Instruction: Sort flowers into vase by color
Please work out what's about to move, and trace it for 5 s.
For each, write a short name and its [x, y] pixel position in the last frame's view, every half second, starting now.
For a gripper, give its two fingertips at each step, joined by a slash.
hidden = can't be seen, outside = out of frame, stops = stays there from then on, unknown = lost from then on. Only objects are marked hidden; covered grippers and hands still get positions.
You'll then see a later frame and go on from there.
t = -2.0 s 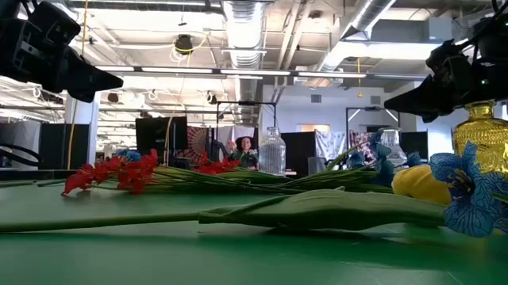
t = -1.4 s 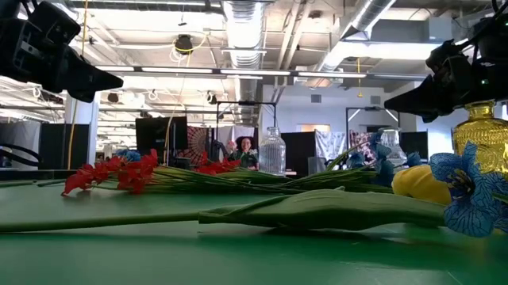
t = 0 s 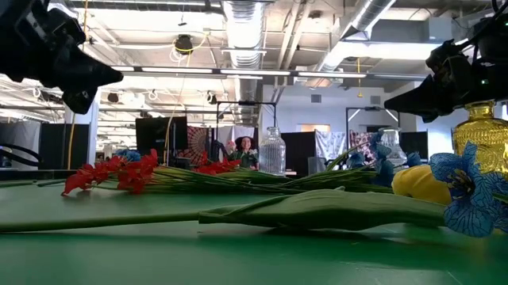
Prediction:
robot's left gripper: [123, 75]/[123, 75] [133, 54]/[133, 54] [137, 36]/[137, 36] [143, 33]/[143, 33] [171, 43]/[171, 43] [187, 60]/[187, 58] [187, 60]/[189, 56] [185, 70]/[187, 66] stops
robot's right gripper: [381, 112]/[381, 113] [381, 111]/[381, 112] [380, 91]/[379, 92] [375, 82]/[375, 84] [369, 87]/[369, 88] [367, 94]/[369, 98] [365, 119]/[378, 128] [386, 153]/[401, 155] [390, 179]/[409, 181] [399, 193]/[419, 194] [403, 191]/[404, 191]

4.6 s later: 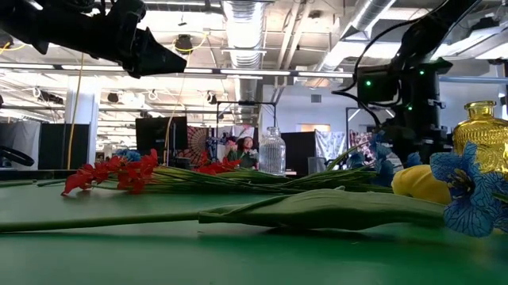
yellow tulip: hidden hidden [345, 128] [306, 85] [290, 63] [319, 57] [358, 65] [373, 76] [380, 91] [382, 108] [382, 115]
yellow glass vase: [482, 150] [491, 151] [506, 152] stops
robot's left gripper: [185, 69]/[187, 65] [185, 69]/[187, 65] [185, 70]/[187, 65] [185, 69]/[188, 65] [185, 76]/[188, 70] [183, 83]/[186, 78] [182, 86]/[185, 81] [181, 87]/[184, 82] [181, 87]/[185, 82] [181, 87]/[185, 82] [186, 72]/[183, 62]
robot's right gripper: [400, 193]/[417, 194] [395, 185]/[396, 185] [336, 138]/[337, 138] [299, 54]/[299, 55] [278, 56]/[279, 56] [322, 59]/[322, 60] [362, 68]/[363, 69] [376, 81]/[376, 81] [376, 98]/[378, 99] [380, 111]/[387, 112] [384, 99]/[396, 104]

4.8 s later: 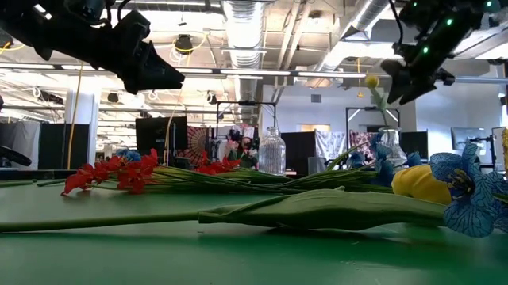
yellow tulip: [278, 208] [278, 208] [278, 208] [278, 208] [278, 208] [271, 210] [275, 208] [276, 195] [280, 129] [283, 62] [286, 9]
robot's left gripper: [183, 85]/[185, 78] [181, 57]/[173, 44] [197, 49]/[180, 30] [225, 100]/[206, 73] [253, 187]/[239, 189] [249, 192]/[239, 193] [197, 196]/[186, 203] [176, 224]/[162, 234] [176, 252]/[176, 252] [269, 40]/[269, 40] [328, 0]/[328, 0]
robot's right gripper: [384, 103]/[396, 106] [375, 91]/[385, 98] [372, 72]/[382, 82] [385, 64]/[390, 78] [410, 61]/[407, 78] [440, 49]/[429, 71] [446, 49]/[433, 71] [446, 51]/[433, 72] [455, 46]/[440, 70] [471, 35]/[450, 61] [478, 30]/[455, 58]

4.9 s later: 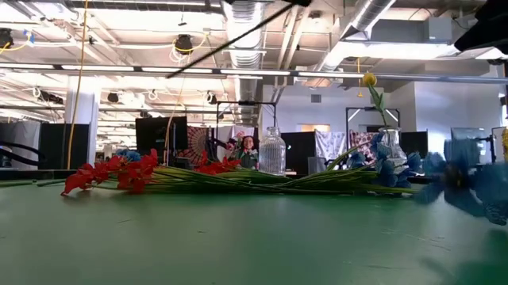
yellow tulip: [286, 9] hidden hidden [383, 24] [371, 48] [377, 44] [386, 36] [394, 31] [397, 27] [400, 23] [400, 18]
robot's left gripper: [318, 2]/[318, 2] outside outside [384, 10]/[384, 10] [372, 51]/[372, 51] [380, 34]/[380, 34] [389, 27]/[389, 27] [400, 20]/[400, 20] [404, 19]/[404, 19] [402, 21]/[402, 20] [387, 49]/[388, 37]
robot's right gripper: [480, 29]/[457, 57] [449, 53]/[434, 69] [442, 39]/[431, 55] [450, 36]/[437, 54] [450, 42]/[437, 58] [410, 29]/[413, 39] [402, 3]/[407, 10] [396, 12]/[402, 19] [391, 18]/[396, 23] [395, 19]/[395, 19] [403, 15]/[403, 15]

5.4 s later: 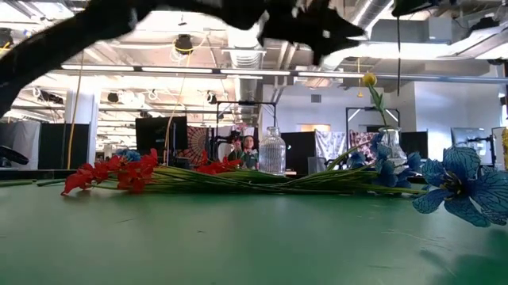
yellow tulip: [398, 13] [388, 44] [385, 63] [385, 78] [383, 93] [382, 108] stops
robot's left gripper: [353, 42]/[357, 34] [285, 44]/[289, 40] [236, 46]/[241, 39] [223, 61]/[227, 52] [224, 62]/[228, 52] [225, 60]/[228, 50] [226, 63]/[228, 52] [214, 29]/[207, 9] [91, 72]/[82, 44] [19, 111]/[32, 97] outside
robot's right gripper: [396, 19]/[397, 19] [384, 46]/[385, 46] [382, 65]/[383, 66] [377, 88]/[378, 88] [376, 97]/[379, 98] [383, 108]/[393, 109] [391, 99]/[401, 103] [388, 82]/[392, 92] [365, 44]/[364, 61] [342, 72]/[341, 86] [337, 66]/[334, 79]

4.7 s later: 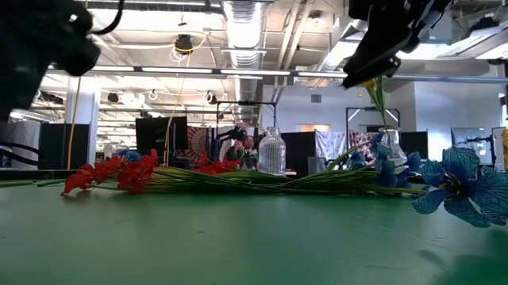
flower with green leafy stem: [17, 184] [17, 184] [17, 184] [17, 184] [22, 149] [27, 114] hidden hidden hidden hidden hidden
robot's left gripper: outside/[5, 113] outside outside outside outside [55, 145]/[55, 145] [151, 15]/[151, 15] outside outside outside outside
robot's right gripper: [340, 72]/[339, 86] [337, 66]/[334, 78] [337, 66]/[334, 78] [337, 66]/[333, 78] [337, 65]/[333, 77] [337, 65]/[333, 77] [324, 41]/[318, 53] outside outside outside outside

